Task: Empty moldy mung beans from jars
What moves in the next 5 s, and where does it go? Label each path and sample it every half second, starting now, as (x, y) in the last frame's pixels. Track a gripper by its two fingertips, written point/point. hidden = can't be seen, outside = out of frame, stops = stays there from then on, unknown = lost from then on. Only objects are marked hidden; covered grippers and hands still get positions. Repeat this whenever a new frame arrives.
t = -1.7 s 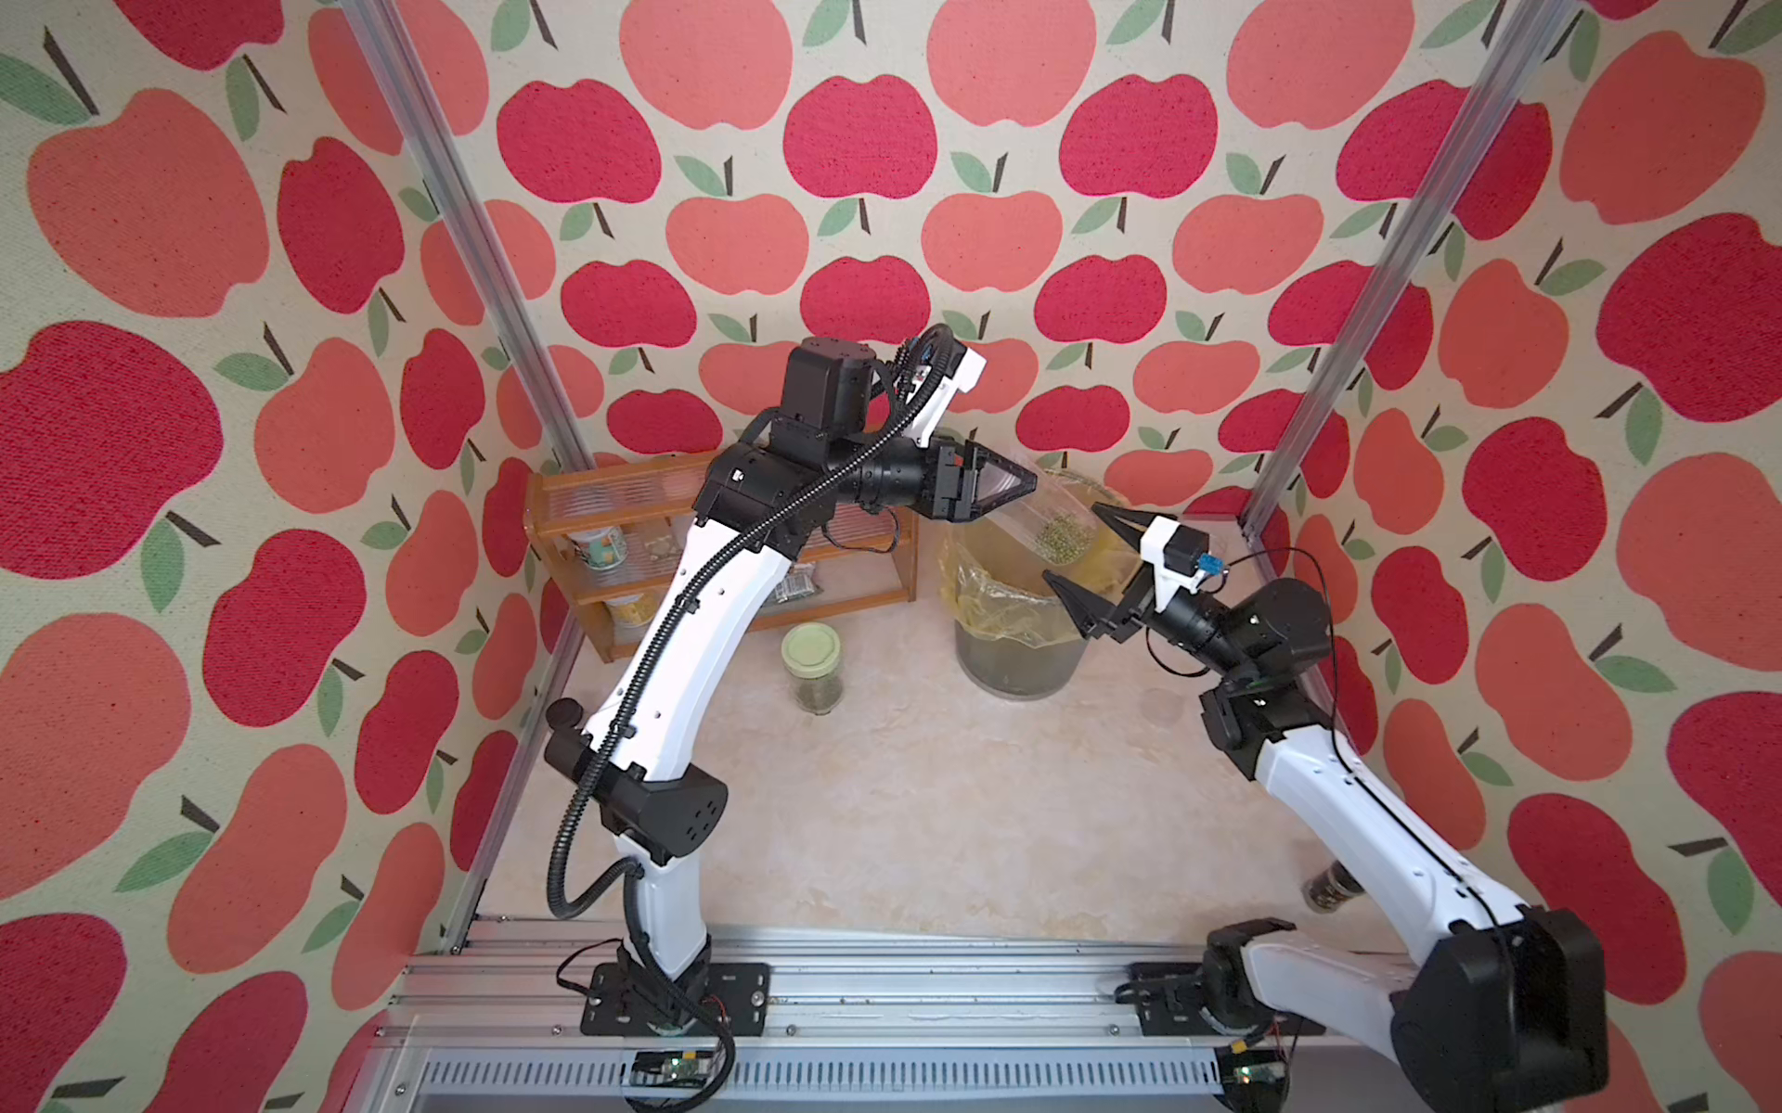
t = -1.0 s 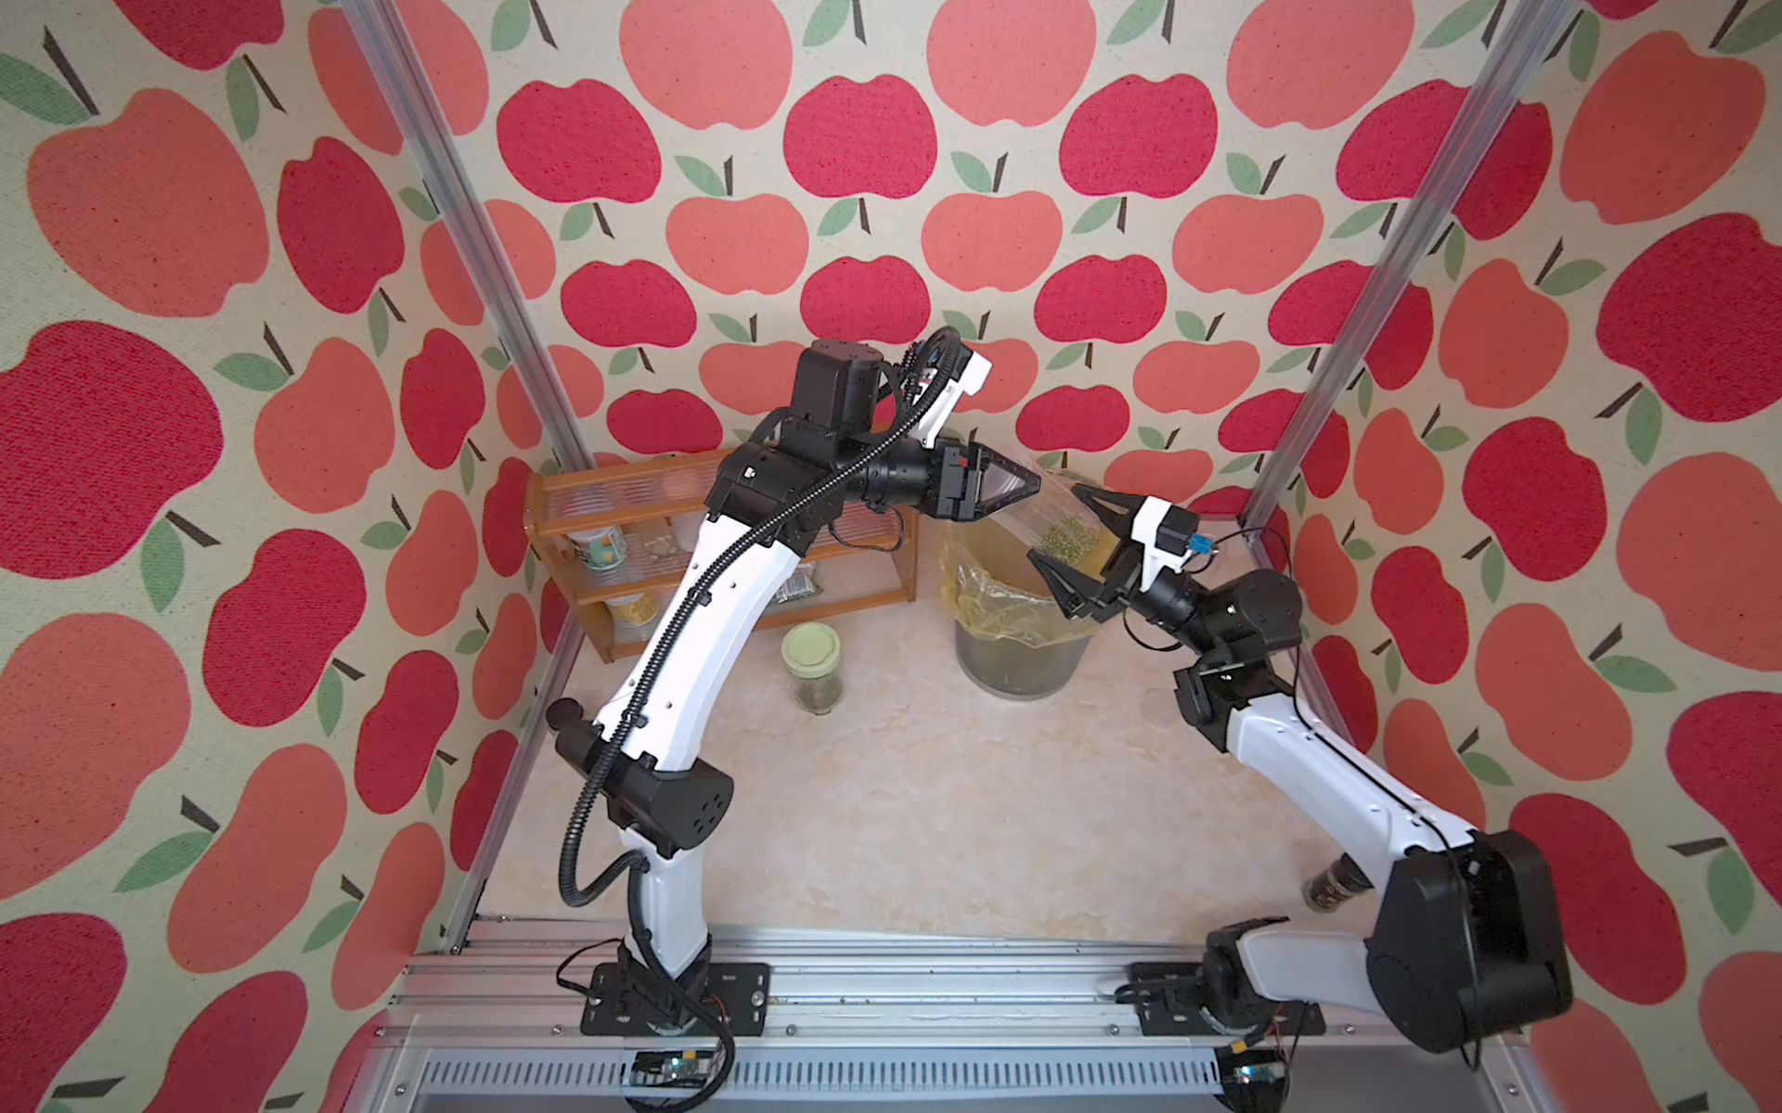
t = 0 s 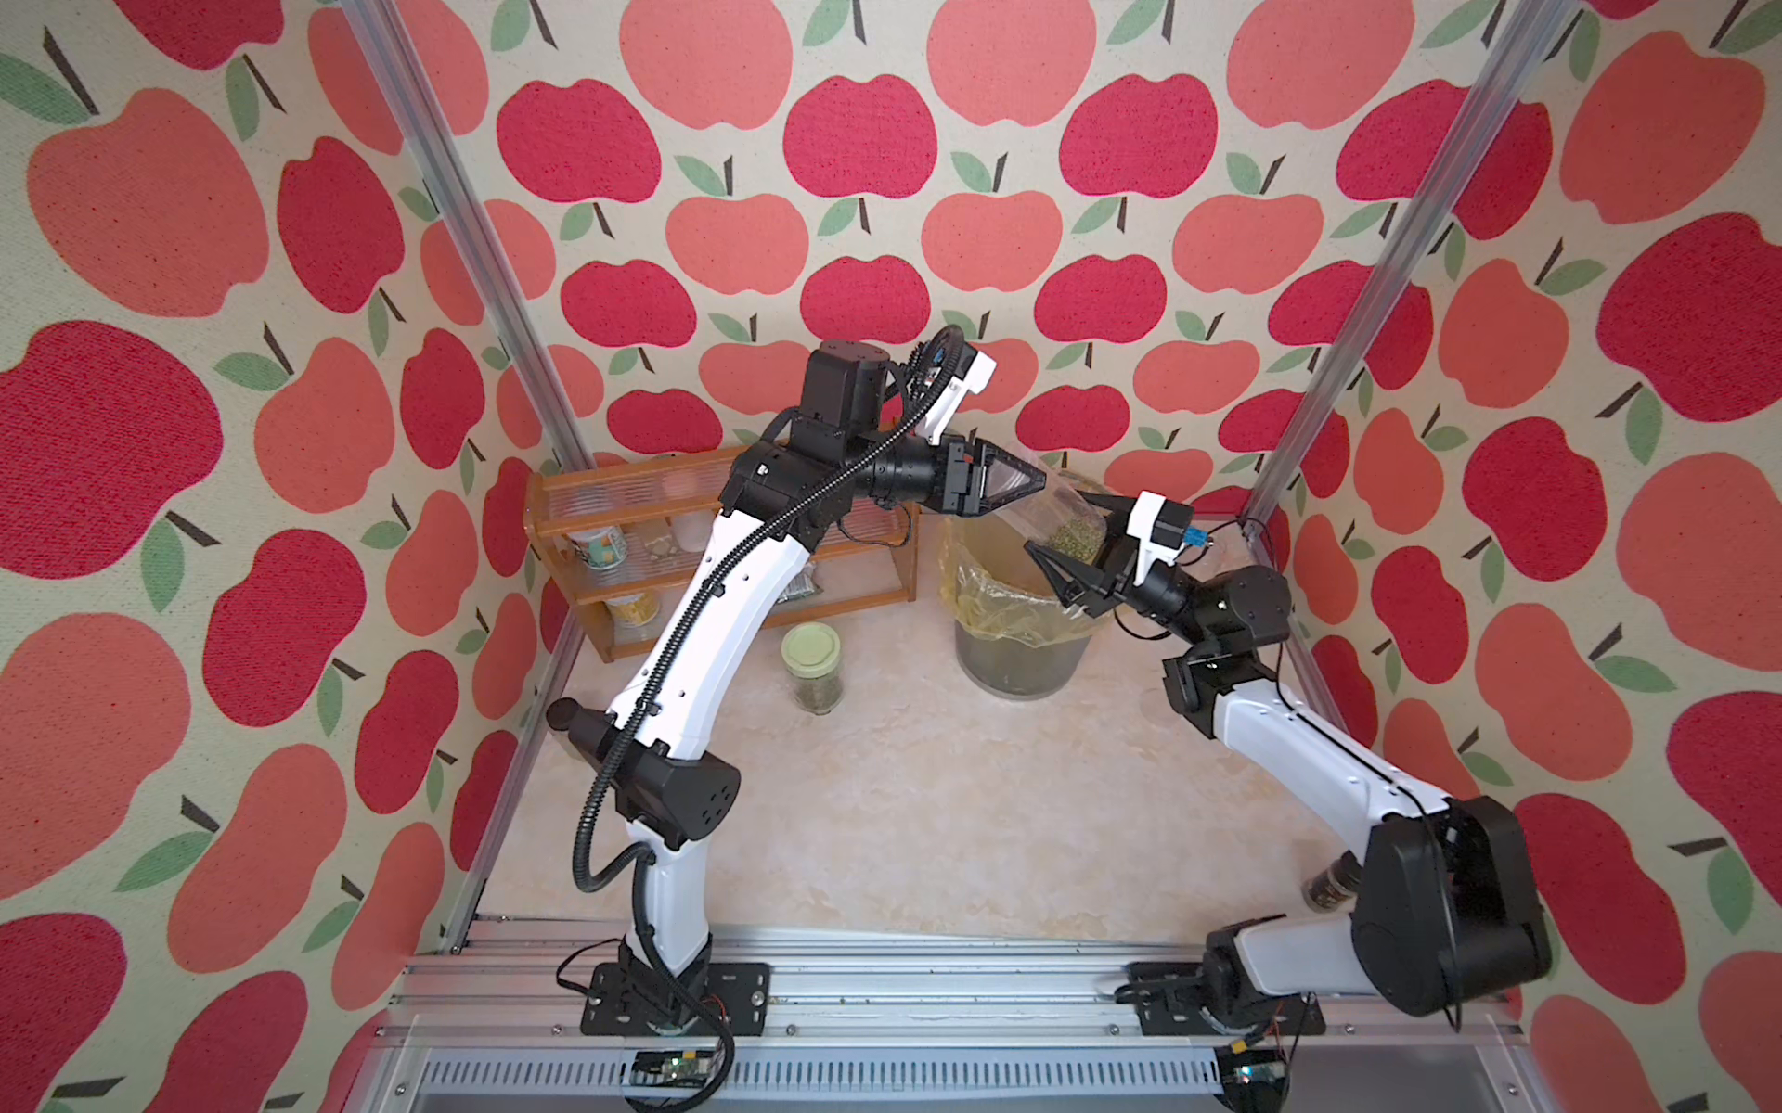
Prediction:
clear jar with mung beans: (1055, 512) (1054, 498) (1051, 487) (1047, 485) (1022, 495) (1020, 496) (1024, 498) stops
robot's left gripper: (1014, 475)/(1043, 483) (1014, 476)/(1043, 482) (987, 506)/(1033, 520) (948, 489)/(996, 529) (954, 486)/(993, 518) (952, 470)/(986, 493) (961, 464)/(987, 479) (977, 455)/(1001, 470) (988, 449)/(1010, 460) (985, 457)/(1012, 465) (993, 463)/(1023, 470)
robot's right gripper: (1029, 542)/(1058, 491) (1031, 541)/(1058, 493) (1039, 525)/(1063, 486) (1059, 521)/(1068, 497) (1026, 531)/(1023, 510) (1020, 537)/(1017, 513) (1022, 535)/(1020, 508) (1021, 534)/(1022, 506) (1020, 533)/(1021, 506) (1012, 538)/(1016, 512) (1018, 545)/(1033, 515)

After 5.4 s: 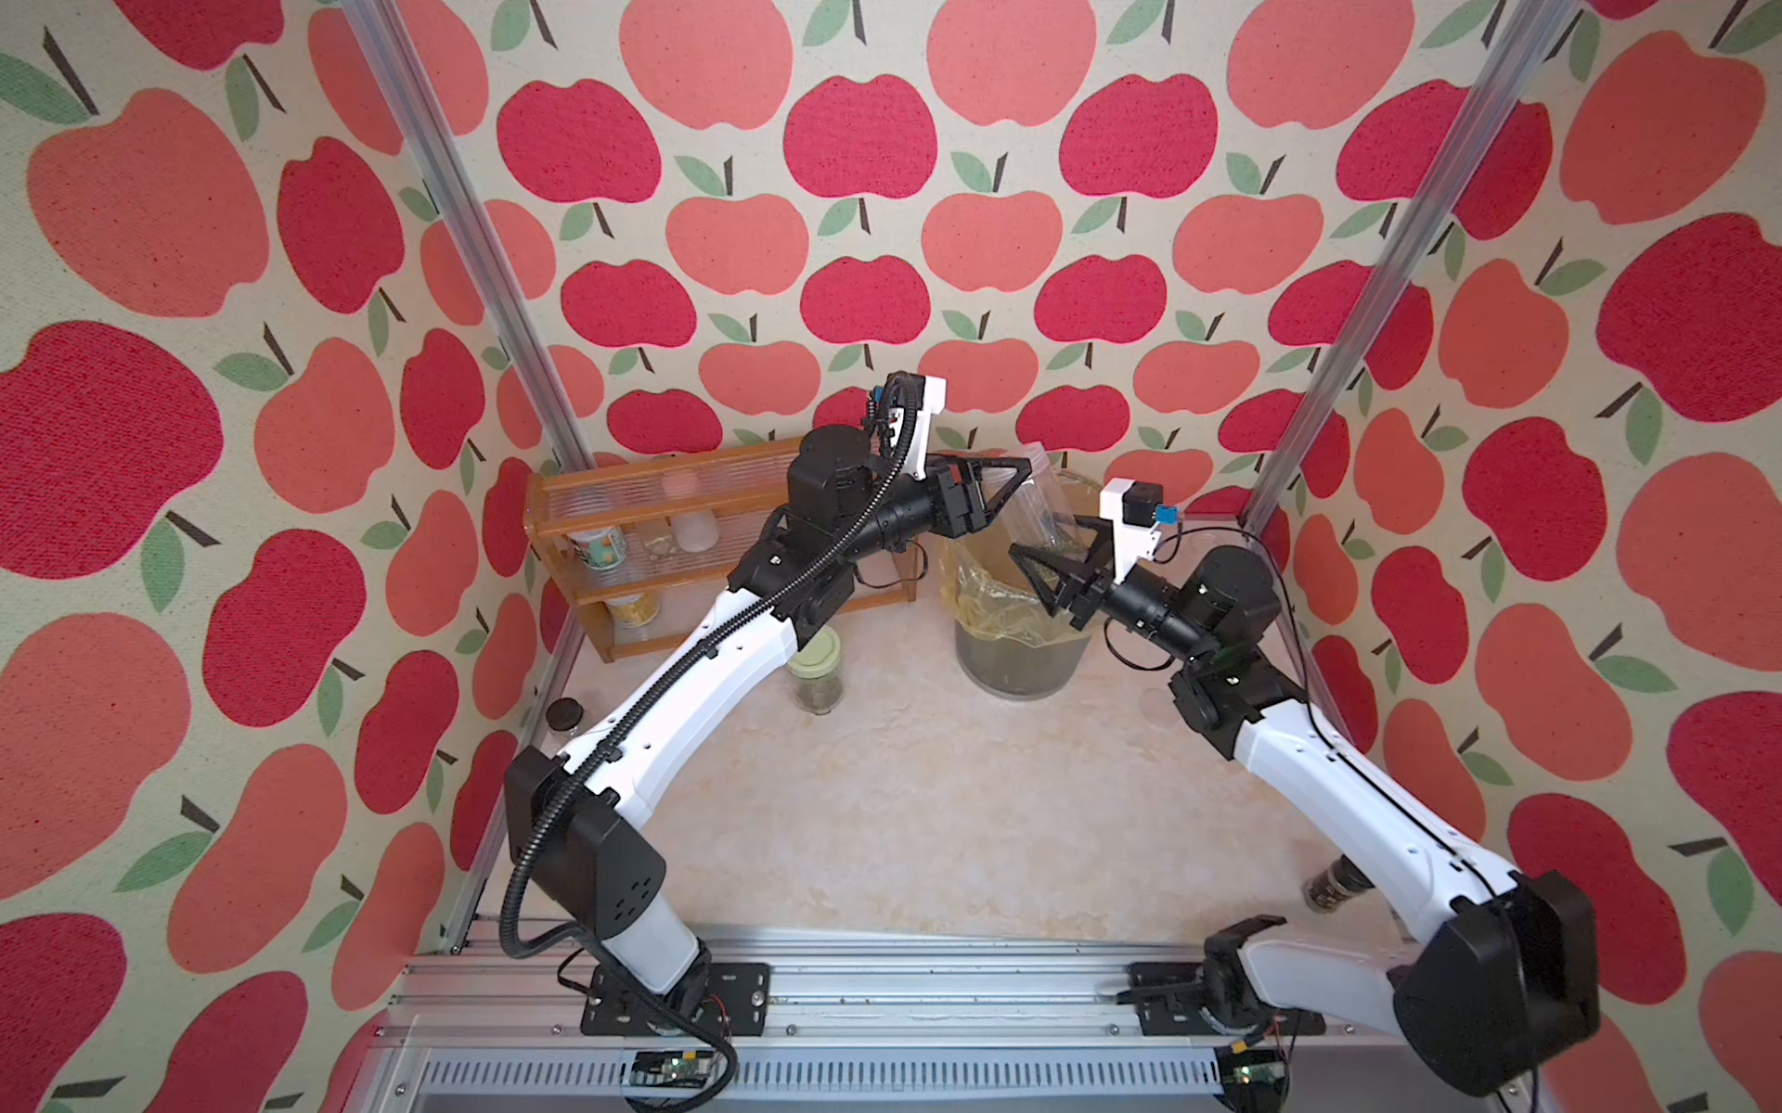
robot's left gripper: (994, 466)/(1029, 469) (985, 469)/(1024, 467) (981, 472)/(1020, 466) (979, 472)/(1018, 463) (980, 486)/(1027, 480) (945, 482)/(1003, 492) (906, 474)/(960, 516) (955, 473)/(990, 531) (973, 445)/(999, 494) (1005, 452)/(1023, 495) (1017, 457)/(1030, 492)
robot's right gripper: (1011, 548)/(1041, 518) (1006, 546)/(1044, 513) (1008, 544)/(1050, 509) (1008, 541)/(1053, 507) (1004, 543)/(1049, 510) (1032, 526)/(1075, 502) (1045, 538)/(1071, 513) (1034, 546)/(1044, 516) (1033, 551)/(1040, 516) stops

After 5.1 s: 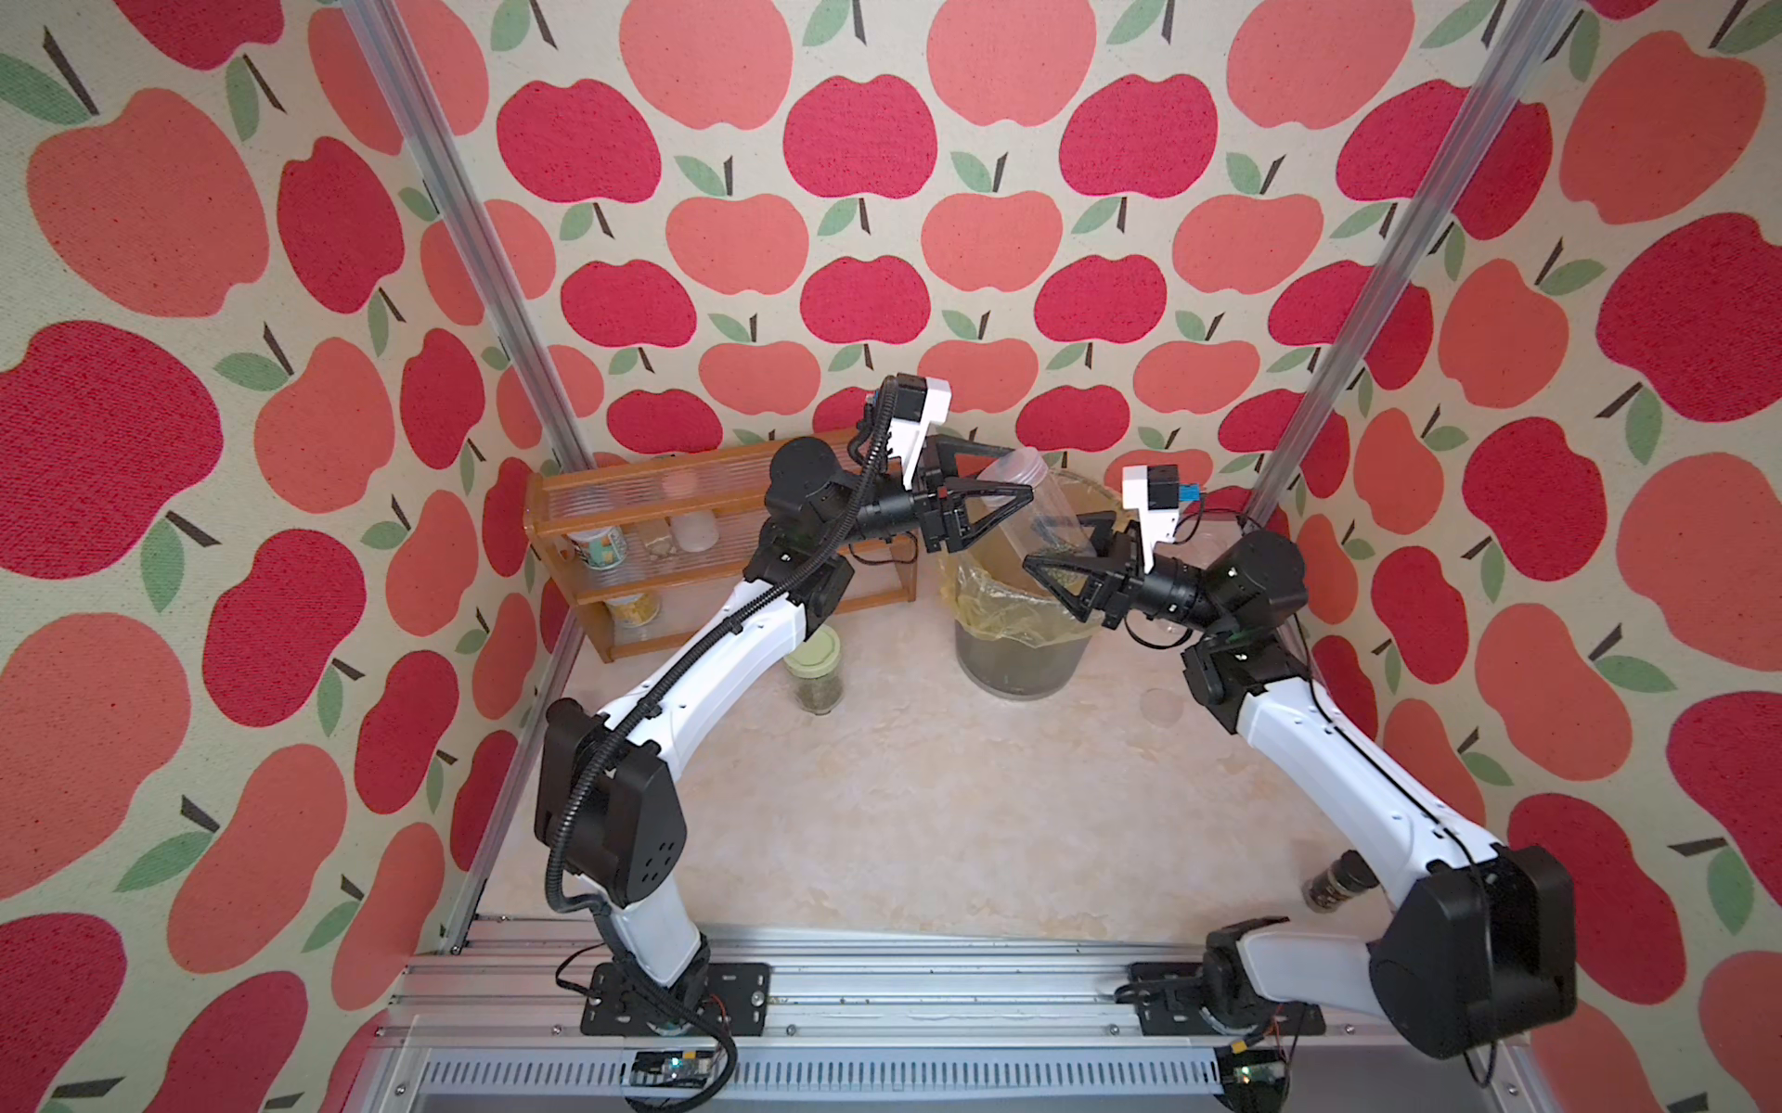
robot's left gripper: (1018, 458)/(1030, 492) (1018, 458)/(1032, 492) (1028, 456)/(1043, 489) (1034, 461)/(1048, 487) (1036, 466)/(1050, 484) (1030, 463)/(1056, 465) (1025, 451)/(1059, 443) (1017, 444)/(1054, 432) (1013, 447)/(1050, 433) (1011, 450)/(1050, 434) (979, 451)/(1023, 432)
robot's right gripper: (1026, 560)/(1034, 526) (1025, 560)/(1034, 525) (1024, 562)/(1035, 526) (1029, 564)/(1045, 528) (1026, 566)/(1050, 531) (1027, 555)/(1064, 523) (1026, 536)/(1069, 507) (1023, 524)/(1072, 496) (1021, 524)/(1071, 496) (1021, 525)/(1070, 498) (1034, 526)/(1083, 504)

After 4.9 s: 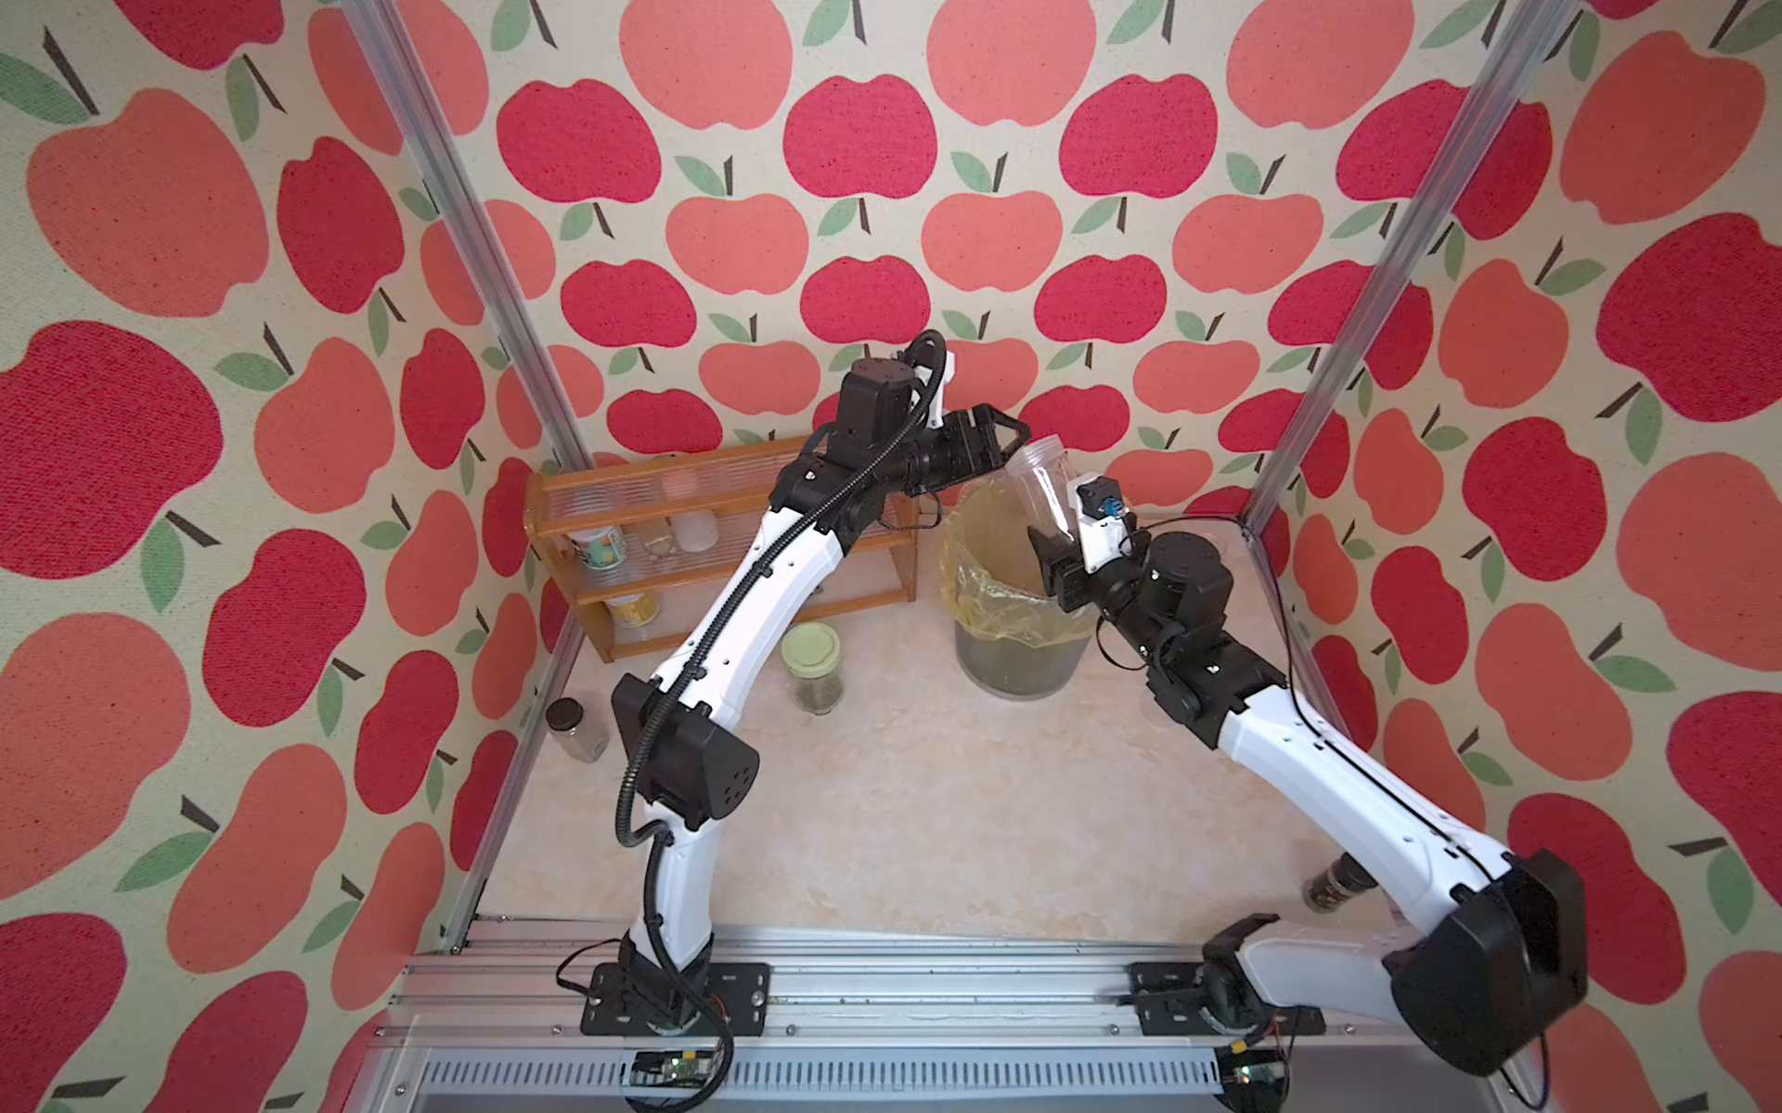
clear jar with mung beans: (1047, 495) (1091, 484) (1046, 499) (1025, 500) (1018, 496) (1013, 498) (1013, 498) (1011, 495) (1011, 484) (1014, 474) (1016, 467)
clear jar lid: (1036, 456) (1083, 442) (1027, 461) (1002, 464) (995, 460) (988, 462) (988, 462) (983, 459) (988, 445) (996, 432) (1000, 426)
robot's left gripper: (983, 450)/(1027, 431) (955, 449)/(995, 444) (957, 443)/(980, 475) (968, 449)/(983, 480) (987, 439)/(999, 472) (1000, 440)/(1011, 466) (1005, 439)/(1014, 461) (992, 442)/(1013, 449) (980, 436)/(1013, 430) (979, 425)/(1019, 414) (986, 425)/(1027, 410)
robot's right gripper: (1031, 529)/(1080, 507) (1066, 518)/(1111, 500) (1020, 550)/(1039, 520) (1016, 551)/(1026, 518) (1008, 546)/(1017, 514) (1003, 546)/(1014, 513) (1003, 543)/(1016, 510) (995, 538)/(1022, 507) (989, 526)/(1025, 497) (992, 510)/(1037, 482) (999, 507)/(1048, 479)

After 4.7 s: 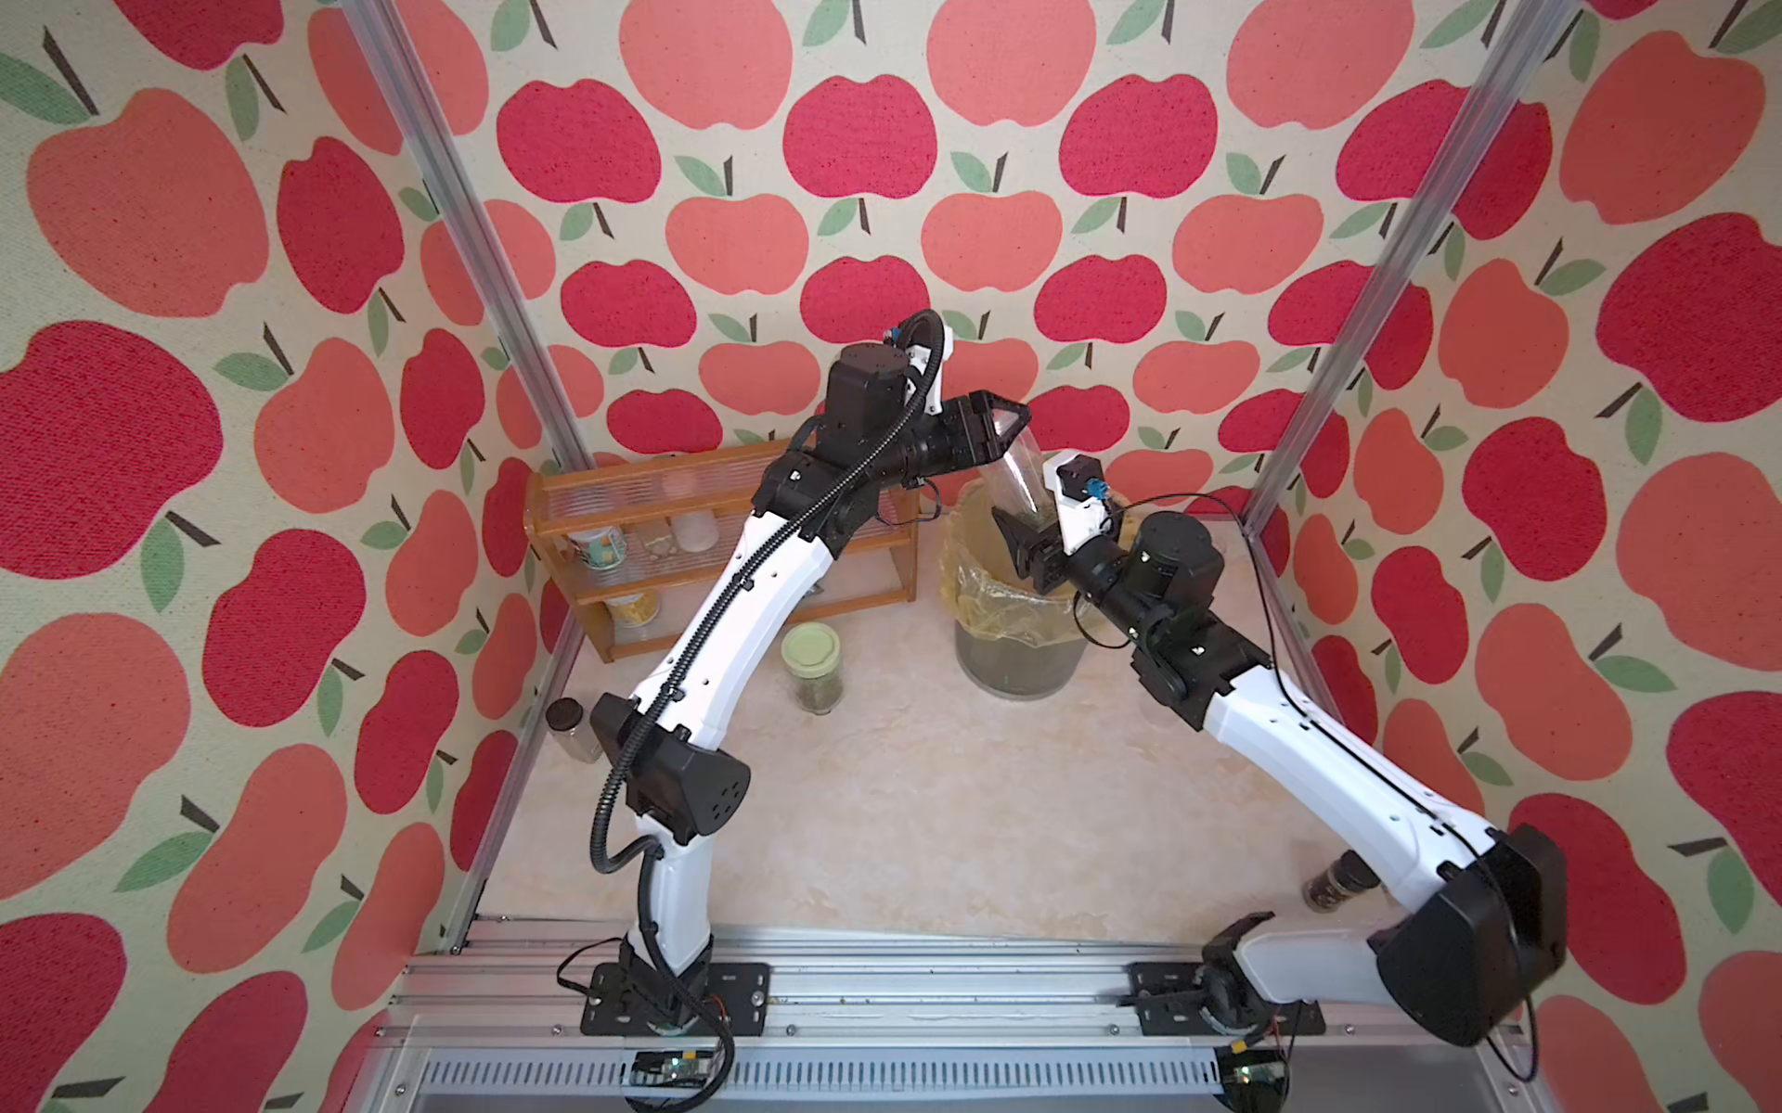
clear jar with mung beans: (1016, 470) (1016, 466) (1016, 467) (1016, 470) (1014, 475) (1000, 504) (987, 534) (976, 557) stops
clear jar lid: (1000, 429) (1000, 424) (1000, 423) (1000, 428) (997, 434) (980, 465) (961, 499) (947, 523) stops
robot's left gripper: (983, 425)/(1024, 413) (986, 426)/(1027, 410) (984, 427)/(1025, 410) (979, 433)/(1024, 414) (957, 429)/(1011, 407) (853, 432)/(909, 420) (867, 467)/(904, 485) (923, 498)/(949, 537) (954, 518)/(975, 557) (959, 519)/(976, 547) (956, 516)/(975, 540)
robot's right gripper: (995, 510)/(1041, 482) (999, 507)/(1049, 479) (1001, 504)/(1050, 476) (1001, 514)/(1047, 486) (1000, 516)/(1045, 489) (1013, 521)/(1054, 495) (1005, 561)/(1021, 528) (972, 625)/(983, 580) stops

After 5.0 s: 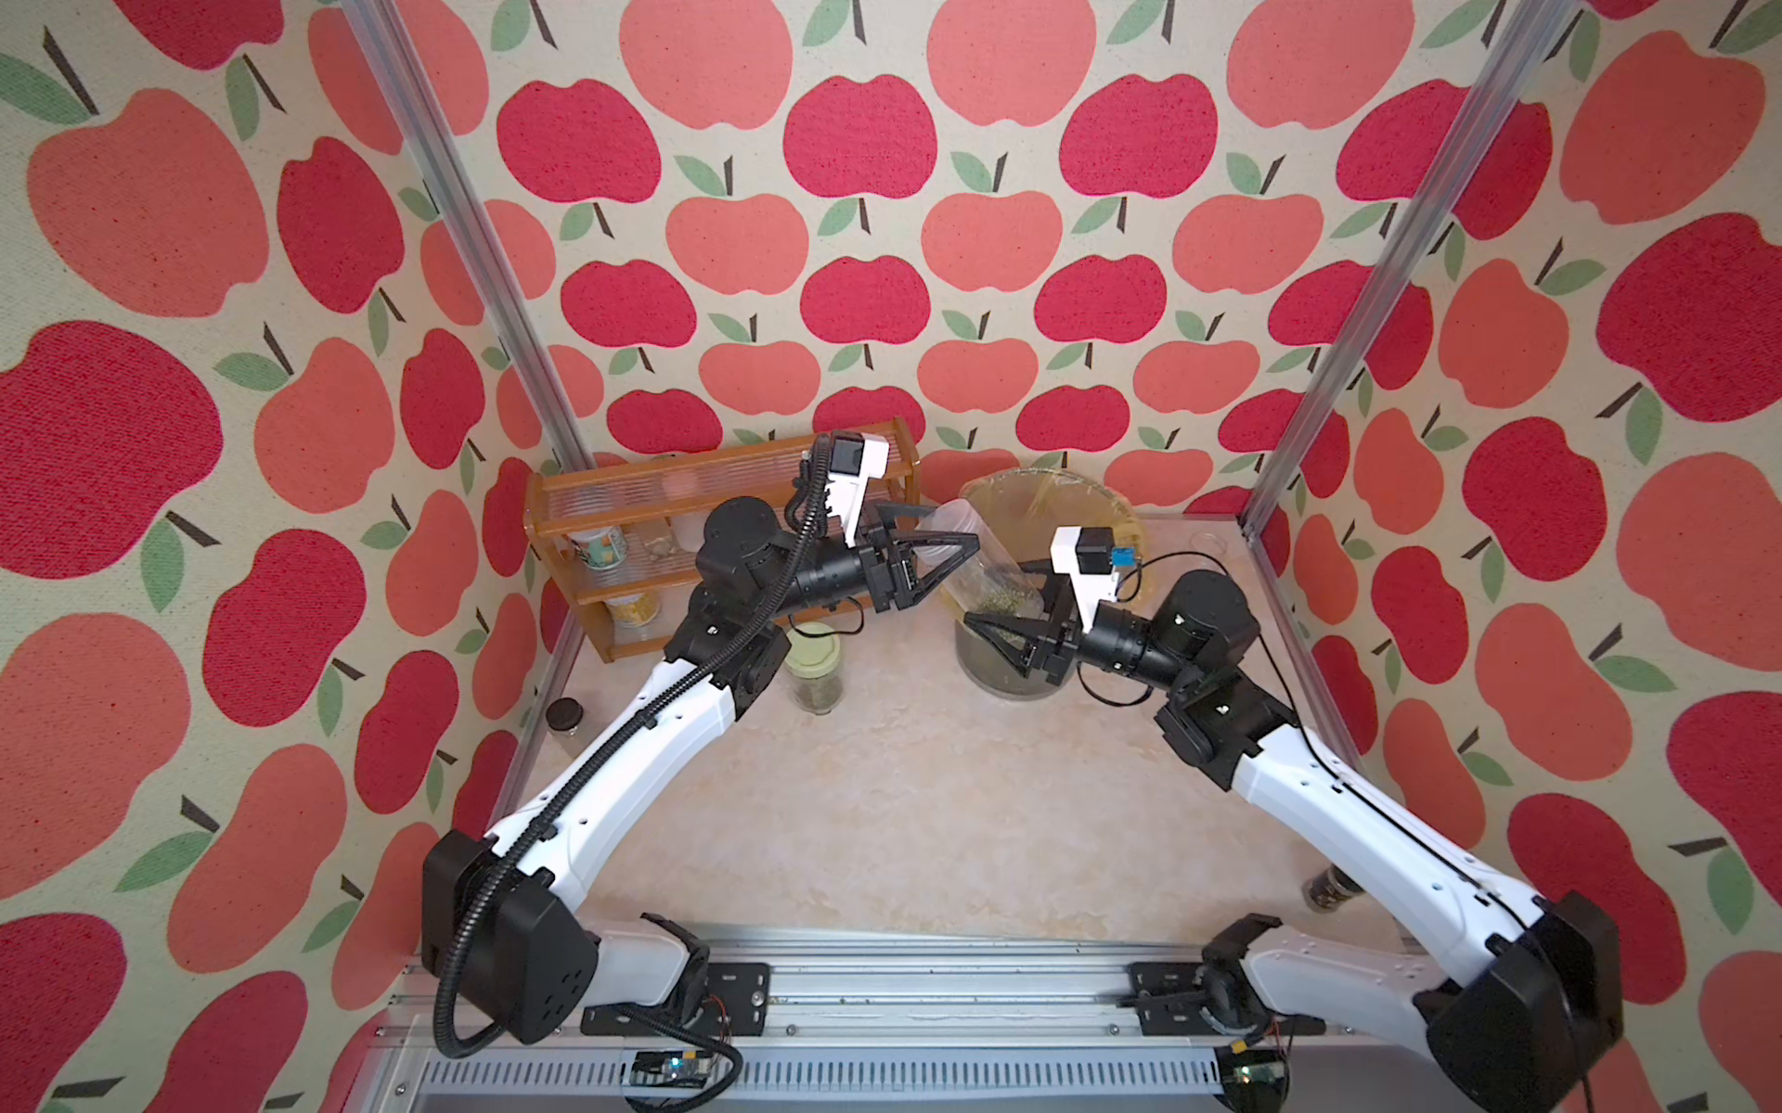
clear jar with mung beans: (975, 559) (975, 554) (977, 554) (972, 555) (958, 561) (939, 568) (955, 566) (991, 568) (1010, 570) stops
clear jar lid: (947, 526) (947, 520) (946, 520) (942, 520) (929, 518) (871, 518) (788, 565) (737, 656) (724, 686) (727, 687) hidden
robot's left gripper: (956, 516)/(975, 540) (950, 508)/(973, 529) (952, 506)/(973, 522) (940, 506)/(965, 510) (917, 514)/(953, 503) (877, 500)/(917, 488) (761, 537)/(806, 522) (700, 649)/(745, 628) (690, 677)/(729, 654) (693, 681)/(741, 655) (713, 616)/(778, 602)
robot's right gripper: (968, 615)/(987, 571) (967, 608)/(989, 566) (968, 606)/(990, 566) (955, 602)/(987, 563) (944, 599)/(982, 560) (928, 606)/(965, 564) (945, 611)/(983, 566) (976, 615)/(1013, 571) (999, 616)/(1038, 575) stops

